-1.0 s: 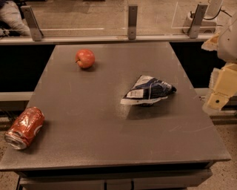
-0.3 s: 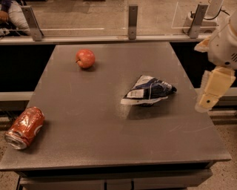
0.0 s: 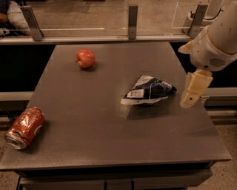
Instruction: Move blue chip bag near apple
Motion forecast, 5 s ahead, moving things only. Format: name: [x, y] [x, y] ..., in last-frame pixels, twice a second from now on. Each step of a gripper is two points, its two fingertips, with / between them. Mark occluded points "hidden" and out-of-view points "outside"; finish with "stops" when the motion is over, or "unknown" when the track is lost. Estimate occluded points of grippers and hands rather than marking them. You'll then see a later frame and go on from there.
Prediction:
blue chip bag: [148, 91] [148, 91] [148, 91] [148, 91] [148, 91] [145, 89] [142, 86] [143, 84] [147, 81] [148, 73] [149, 64]
robot gripper: [178, 50]/[184, 106] [166, 53]/[172, 101] [163, 61]/[168, 97] [163, 52]/[173, 104] [156, 56]/[170, 107] [154, 69]/[162, 98] [154, 76]/[157, 89] [157, 74]/[158, 84] [160, 71]/[161, 80] [160, 61]/[161, 70] [160, 52]/[162, 60]

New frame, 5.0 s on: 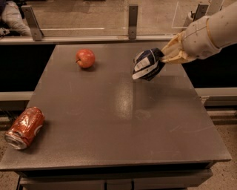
blue chip bag: [149, 64] [144, 58] [137, 53] [127, 50] [120, 50] [115, 50] [112, 52] [111, 53] [110, 53] [112, 54] [113, 54]
robot gripper: [160, 52]/[162, 60] [154, 47]/[155, 54] [146, 42]/[147, 49] [136, 39]/[137, 46] [127, 39]/[128, 46] [122, 39]/[123, 47] [119, 40]/[120, 48] [118, 41]/[119, 48] [117, 42]/[118, 49] [121, 34]/[122, 57] [125, 27]/[125, 65]

